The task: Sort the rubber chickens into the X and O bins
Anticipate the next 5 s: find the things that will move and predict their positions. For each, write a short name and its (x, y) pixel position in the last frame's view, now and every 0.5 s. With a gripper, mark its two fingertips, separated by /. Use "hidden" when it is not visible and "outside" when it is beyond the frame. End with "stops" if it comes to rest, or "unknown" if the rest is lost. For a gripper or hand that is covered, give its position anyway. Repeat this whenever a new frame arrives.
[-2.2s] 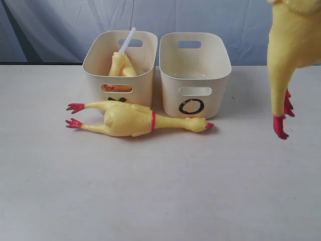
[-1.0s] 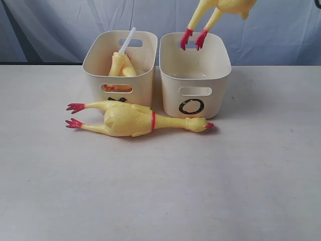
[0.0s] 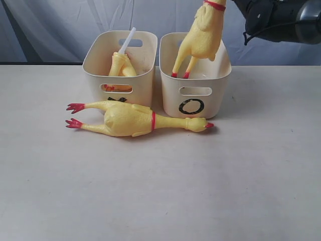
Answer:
yellow rubber chicken: (204, 36) (201, 50) (199, 56) (198, 59) (198, 55) stops
robot's right gripper: outside outside (216, 0)/(223, 4) (211, 8)/(221, 13) (209, 10)/(222, 17) outside outside (190, 21)/(190, 21) (173, 81)/(173, 81) (173, 121)/(173, 121) (165, 139)/(165, 139)

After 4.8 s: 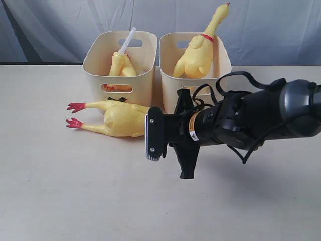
robot's right gripper: (167, 135)/(167, 135) (164, 135)/(164, 135) (166, 136)/(166, 136) (179, 129)/(179, 129) (185, 125)/(185, 125) (183, 129)/(183, 128) (169, 134)/(174, 115) (167, 134)/(171, 116) (176, 135)/(180, 117) (173, 127)/(178, 109) (174, 129)/(178, 114)

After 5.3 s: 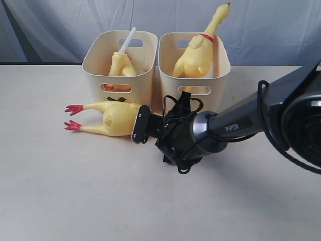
yellow rubber chicken: (133, 119) (115, 130) (97, 120) (125, 61) (187, 23) (234, 11) (244, 3) (232, 8) (225, 20) (215, 37) (210, 47)
robot's right gripper: (176, 125)/(177, 117) (169, 130)/(170, 123) (157, 144)/(161, 137) (156, 109)/(162, 103) (227, 74)/(234, 71) (271, 57)/(278, 52) outside outside outside outside (257, 0)/outside

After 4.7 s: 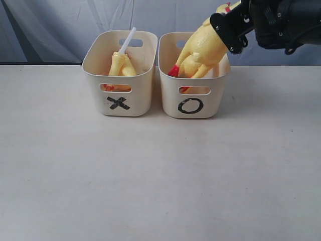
yellow rubber chicken: (212, 43) (209, 49) (210, 56) (213, 59) stops
robot's right gripper: outside (256, 0)/outside (249, 15)/(245, 10) (253, 23)/(240, 4) (258, 11)/outside outside (265, 4)/(265, 3) (261, 20)/(262, 20) (258, 64)/(259, 64) (270, 98)/(270, 98) (272, 100)/(272, 100)

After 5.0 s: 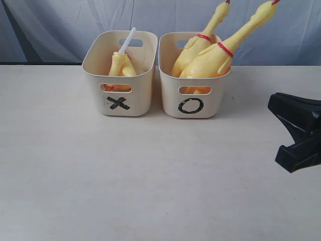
robot's right gripper: (272, 100)/(272, 100) outside outside outside outside outside outside outside outside stops

